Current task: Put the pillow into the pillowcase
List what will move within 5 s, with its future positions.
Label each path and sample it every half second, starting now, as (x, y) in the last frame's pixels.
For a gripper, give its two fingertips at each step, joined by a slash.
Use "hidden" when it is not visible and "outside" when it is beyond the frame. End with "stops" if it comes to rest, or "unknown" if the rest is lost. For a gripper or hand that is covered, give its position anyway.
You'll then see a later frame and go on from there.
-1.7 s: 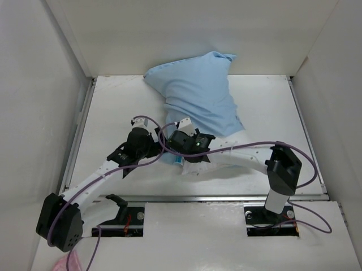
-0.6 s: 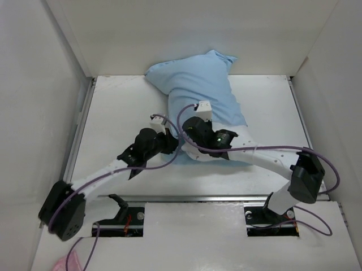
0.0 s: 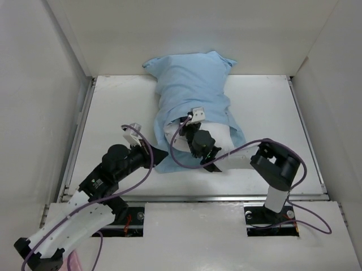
light blue pillowcase: (195, 110) (194, 110) (194, 111) (193, 111) (186, 112) (184, 112) (184, 111) (191, 114) (204, 116) (206, 121) (206, 121)
white pillow: (195, 104) (194, 105) (193, 109) (192, 111) (184, 111) (182, 111) (183, 107) (190, 105) (204, 106) (204, 113) (204, 113)
robot's left gripper: (166, 152)/(167, 152) (160, 151)/(166, 150) (160, 144)/(180, 143) (201, 137)/(223, 144) (178, 145)/(200, 150) (177, 151)/(197, 157) (182, 143)/(184, 143) (191, 119)/(193, 119) (200, 120)/(202, 120) (176, 149)/(198, 147) (155, 164)/(168, 159)
robot's right gripper: (182, 113)/(182, 113) (166, 120)/(183, 115) (198, 126)/(217, 124) (220, 143)/(224, 143) (194, 139)/(203, 138) (222, 132)/(240, 133) (212, 148)/(224, 148) (206, 153)/(206, 153) (218, 170)/(218, 170) (217, 177)/(228, 171) (199, 147)/(210, 139)

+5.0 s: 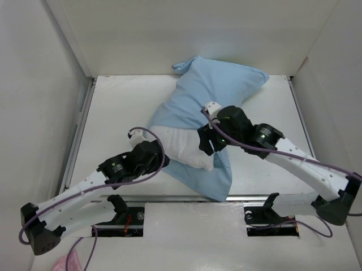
light blue pillowcase: (206, 121) (206, 121) (208, 120) (209, 119) (210, 119) (209, 119) (212, 117) (214, 111) (214, 104) (216, 103) (220, 100)
white pillow: (204, 113) (204, 113) (207, 113) (210, 112) (210, 112) (210, 112) (213, 110) (216, 101) (216, 94) (218, 93) (222, 90)
robot's left gripper: (155, 164)/(168, 159) (169, 147)/(170, 147) (171, 144)/(172, 144) (175, 130)/(176, 129) (145, 149)/(161, 139) (117, 161)/(129, 142) (117, 162)/(130, 143) (139, 147)/(155, 135) (170, 122)/(184, 116) (179, 114)/(194, 108) (185, 104)/(202, 96)
robot's right gripper: (199, 147)/(210, 139) (191, 130)/(195, 125) (186, 121)/(186, 121) (176, 139)/(176, 139) (172, 156)/(179, 143) (158, 153)/(163, 133) (165, 137)/(171, 123) (178, 98)/(179, 97) (183, 82)/(183, 81) (187, 73)/(188, 72) (188, 72)/(188, 72)

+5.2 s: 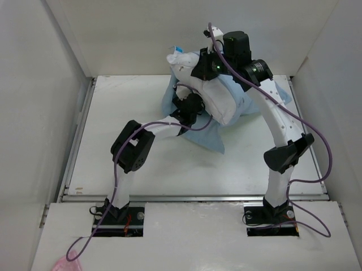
light blue pillowcase: (222, 99) (207, 107) (202, 106) (204, 106) (204, 105) (200, 107) (210, 106) (228, 102) stops
white pillow: (224, 90) (212, 98) (204, 105) (206, 106) (206, 106) (201, 112) (212, 108) (229, 102) (229, 101) stops
robot's left gripper: (189, 103)/(204, 96) (168, 110)/(169, 110) (151, 114)/(152, 113) (138, 127)/(139, 126) (137, 126)/(147, 120) (135, 138)/(152, 127) (159, 135)/(171, 129) (154, 109)/(171, 101) (131, 136)/(148, 124) (132, 143)/(148, 131) (148, 123)/(161, 113)
robot's right gripper: (190, 73)/(191, 73) (193, 83)/(193, 83) (174, 111)/(174, 111) (169, 120)/(170, 120) (146, 126)/(157, 116) (177, 96)/(194, 84) (197, 107)/(212, 103) (195, 137)/(210, 128) (169, 129)/(174, 109) (177, 116)/(177, 116) (175, 102)/(175, 102)

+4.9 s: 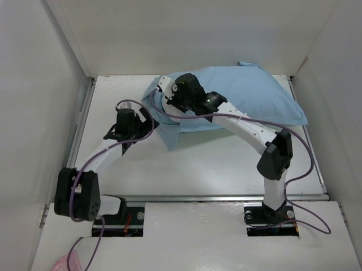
light blue pillowcase: (226, 102) (227, 101) (225, 102) (214, 105) (215, 106) (218, 104) (218, 104) (222, 101) stops
white pillow: (228, 98) (230, 98) (228, 98) (219, 102) (220, 102) (225, 100) (225, 100) hidden hidden (228, 100) (228, 100)
robot's left gripper: (143, 134)/(158, 123) (158, 119)/(169, 112) (165, 115)/(166, 115) (150, 116)/(151, 116) (134, 122)/(152, 111) (143, 123)/(157, 116) (153, 119)/(154, 119) (169, 96)/(170, 95) (158, 102)/(176, 94) (146, 111)/(163, 102) (167, 118)/(168, 118)
robot's right gripper: (176, 101)/(176, 101) (176, 101)/(176, 101) (177, 96)/(177, 96) (156, 124)/(156, 124) (158, 116)/(169, 103) (168, 108)/(179, 100) (174, 108)/(185, 102) (179, 111)/(189, 106) (179, 116)/(189, 110) (174, 120)/(181, 116) (182, 112)/(182, 112)

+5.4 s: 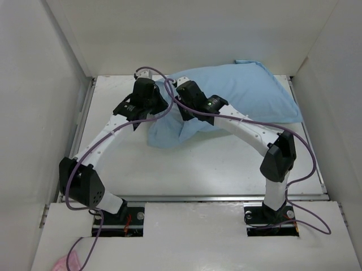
light blue pillowcase: (226, 100) (226, 100) (227, 99) (227, 100) (226, 102) (222, 105) (219, 107) (219, 107) (220, 107) (219, 108) (213, 111)
robot's left gripper: (166, 104)/(167, 104) (176, 108)/(177, 107) (185, 112)/(186, 111) (180, 102)/(188, 97) (161, 123)/(179, 113) (144, 140)/(148, 138) (153, 128)/(160, 125) (153, 129)/(154, 129) (163, 110)/(164, 110) (180, 126)/(182, 125) (144, 125)/(163, 117)
robot's right gripper: (183, 113)/(185, 113) (186, 116)/(186, 116) (188, 107)/(188, 107) (187, 112)/(187, 112) (182, 116)/(182, 116) (171, 121)/(171, 121) (170, 122)/(170, 122) (170, 121)/(170, 121) (170, 121)/(170, 121) (173, 118)/(173, 118) (165, 119)/(165, 119)

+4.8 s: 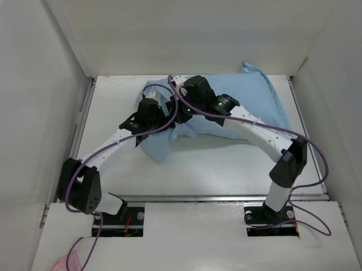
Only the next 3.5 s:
light blue pillowcase: (215, 110) (210, 112) (206, 117) (204, 119) (204, 119) (204, 117) (205, 103) (203, 58)
robot's left gripper: (162, 126)/(180, 120) (139, 127)/(158, 117) (120, 126)/(136, 110) (113, 118)/(127, 102) (123, 102)/(137, 90) (147, 94)/(153, 90) (149, 72)/(149, 71) (113, 42)/(114, 42)
robot's right gripper: (169, 119)/(169, 119) (166, 119)/(166, 119) (153, 130)/(153, 130) (150, 139)/(161, 125) (224, 75)/(243, 74) (258, 79)/(273, 85) (253, 69)/(253, 69) (275, 45)/(277, 45)

